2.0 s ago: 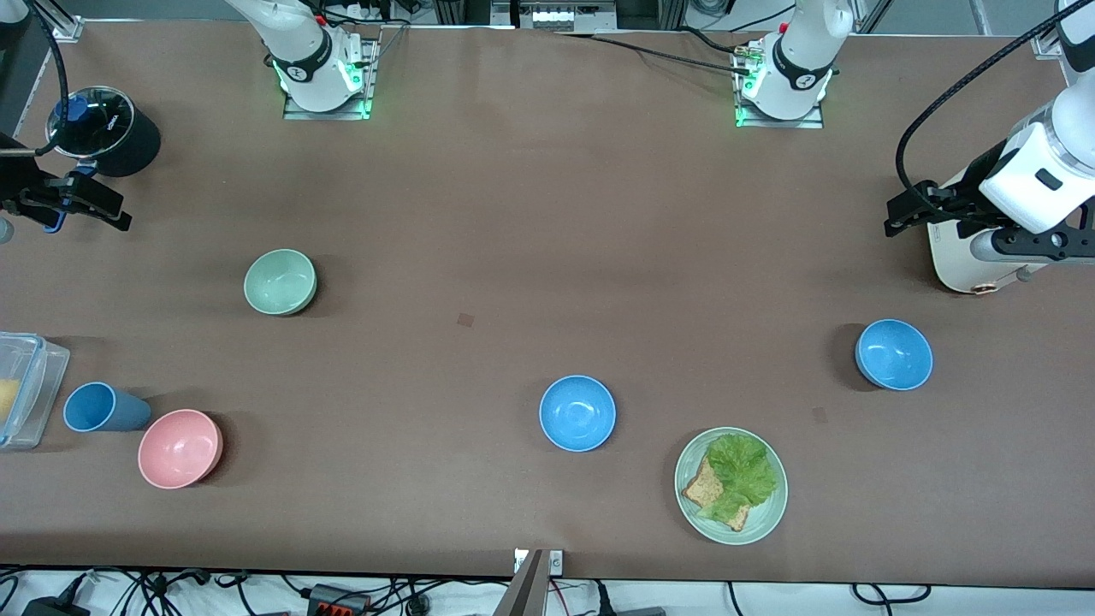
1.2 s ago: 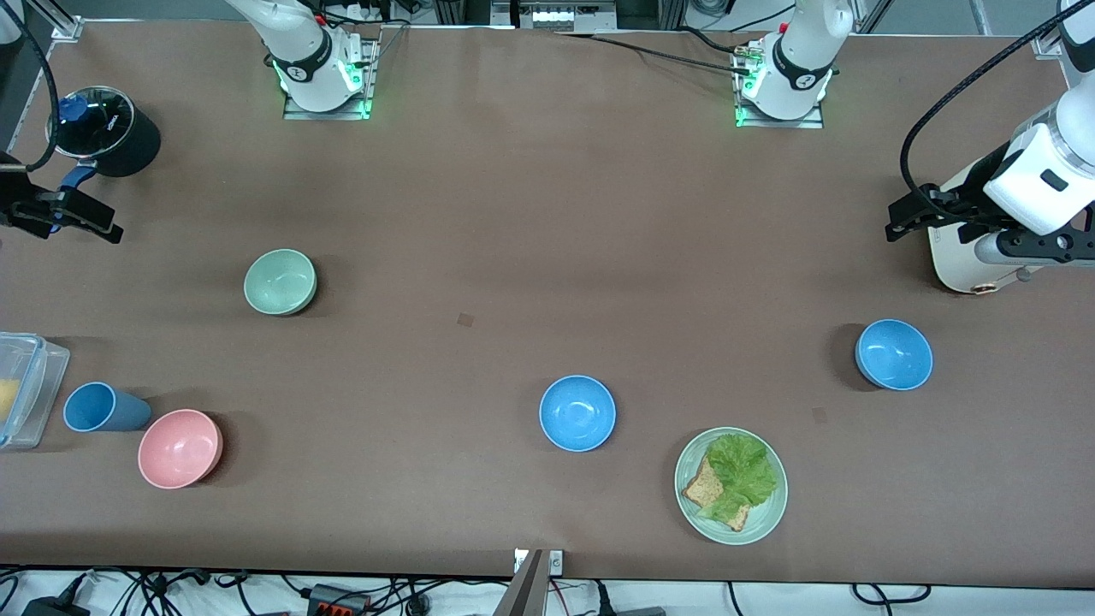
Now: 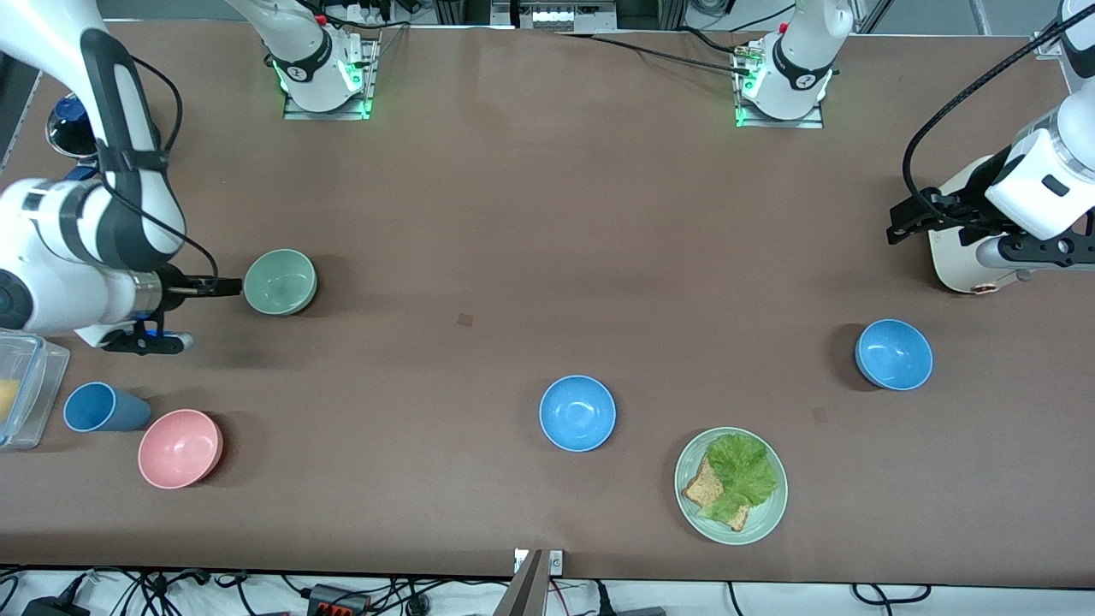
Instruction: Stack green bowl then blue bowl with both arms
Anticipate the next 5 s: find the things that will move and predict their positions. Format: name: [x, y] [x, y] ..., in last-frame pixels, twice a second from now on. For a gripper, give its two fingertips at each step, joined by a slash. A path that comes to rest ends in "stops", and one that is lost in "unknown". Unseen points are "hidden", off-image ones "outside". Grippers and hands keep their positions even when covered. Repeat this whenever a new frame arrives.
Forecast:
green bowl: [281, 282] [281, 282] [282, 282] [306, 283] [379, 287] [432, 280] [481, 270] [531, 261] stops
robot's left gripper: [891, 238]/[957, 240] [891, 241]/[957, 243] [891, 241]/[957, 243] [892, 242]/[958, 243] [891, 240]/[957, 241] [893, 244]/[957, 244] [900, 250]/[963, 249] [893, 264]/[952, 262] [887, 301]/[940, 297] [886, 332]/[934, 327] [903, 348]/[951, 352]
robot's right gripper: [188, 282]/[236, 284] [216, 288]/[260, 291] [236, 277]/[266, 279] [254, 278]/[256, 278] [331, 292]/[333, 292] [448, 257]/[450, 257] [498, 260]/[500, 260] [487, 268]/[514, 267] [325, 292]/[378, 304] [174, 302]/[230, 315] [83, 297]/[143, 306]

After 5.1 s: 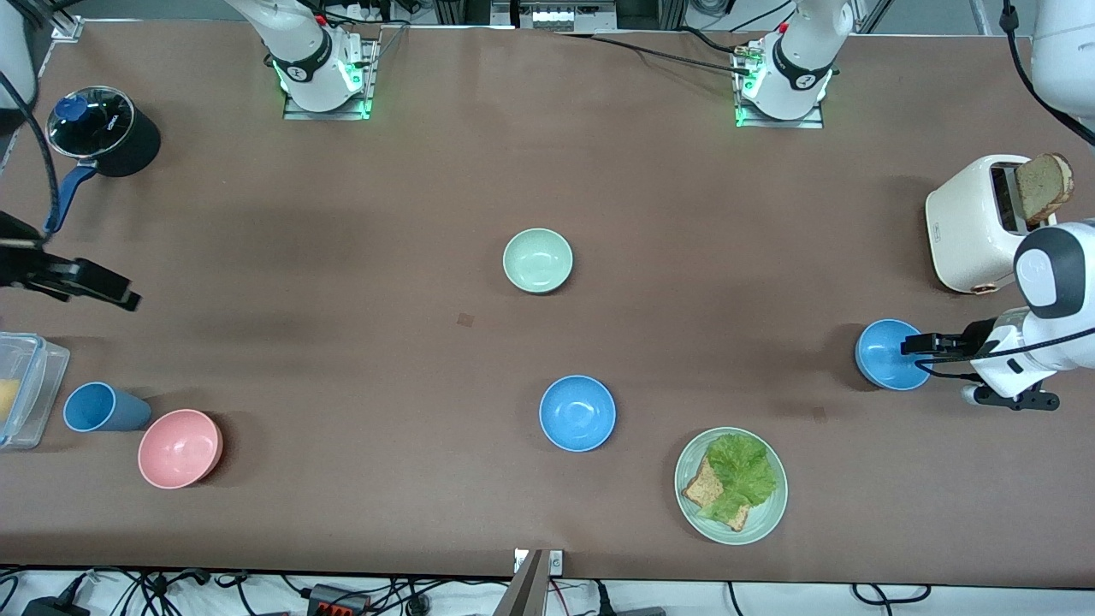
blue bowl: [893, 354] [893, 354] [893, 354] [893, 354] [893, 354] [891, 354] [876, 345] [853, 333] [797, 313] [710, 298] [621, 287]
robot's left gripper: [904, 349]/[952, 354] [907, 357]/[951, 366] [914, 359]/[953, 369] [909, 359]/[943, 368] [912, 361]/[931, 366] [916, 363]/[922, 364] [912, 366]/[914, 367] [884, 351]/[886, 352] [826, 319]/[828, 320] [744, 295]/[747, 295] [647, 279]/[649, 279]
robot's right gripper: [73, 294]/[134, 303] [39, 268]/[107, 275] [67, 250]/[132, 257] [63, 235]/[129, 239] [58, 235]/[125, 239] [58, 228]/[125, 232] stops

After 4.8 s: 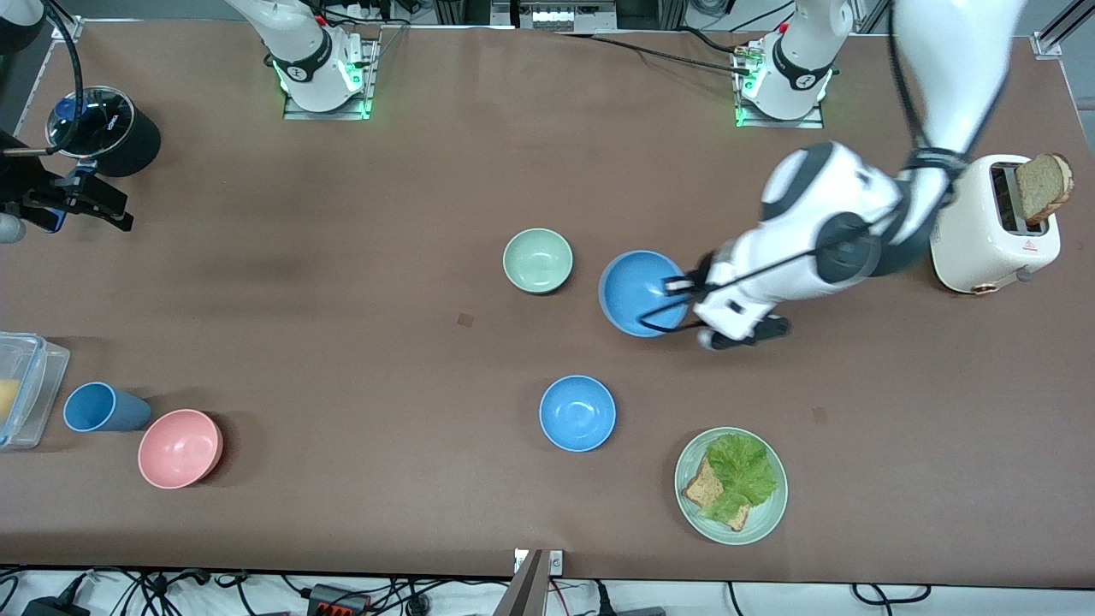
blue bowl: [643, 293] [573, 275] [556, 270] [542, 261] stops
robot's left gripper: [673, 286]/[676, 285] [601, 264]/[603, 263] [580, 256]/[582, 255] [565, 245]/[567, 243] [563, 238]/[565, 237] [568, 240]/[569, 239] [567, 244]/[569, 243] [565, 243]/[567, 242] [562, 246]/[570, 241] [567, 253]/[575, 248] [605, 267]/[615, 261]

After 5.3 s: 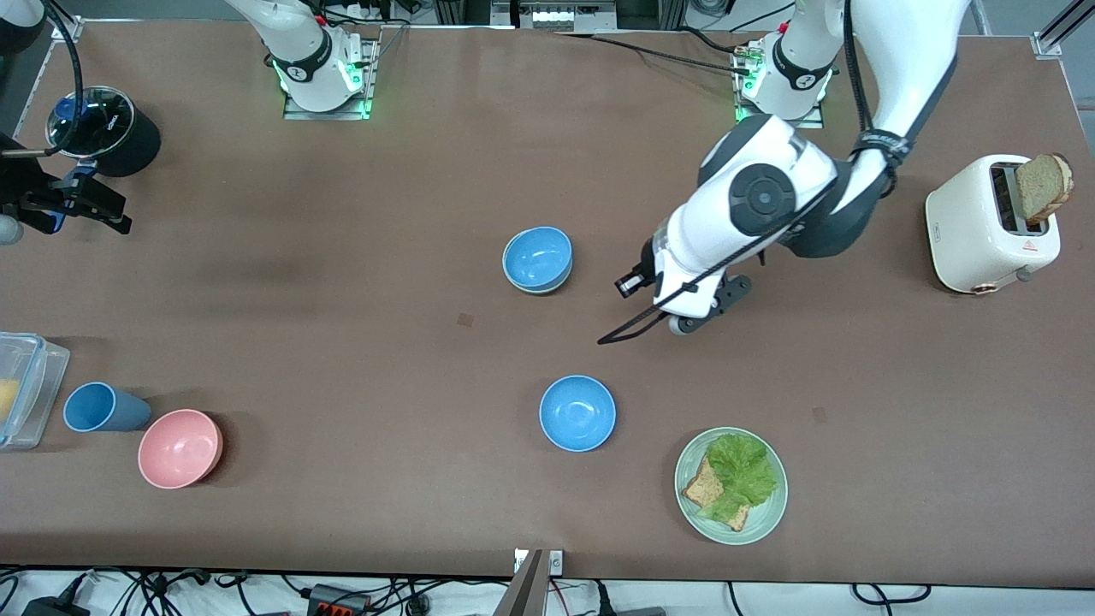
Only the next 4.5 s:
robot's left gripper: [627, 283]/[639, 276] [674, 291]/[694, 282] [728, 300]/[754, 293] [801, 302]/[828, 298] [837, 272]/[882, 271] [869, 266]/[932, 262] [887, 258]/[951, 253] [907, 257]/[971, 249] [898, 246]/[961, 239] [896, 246]/[960, 239]

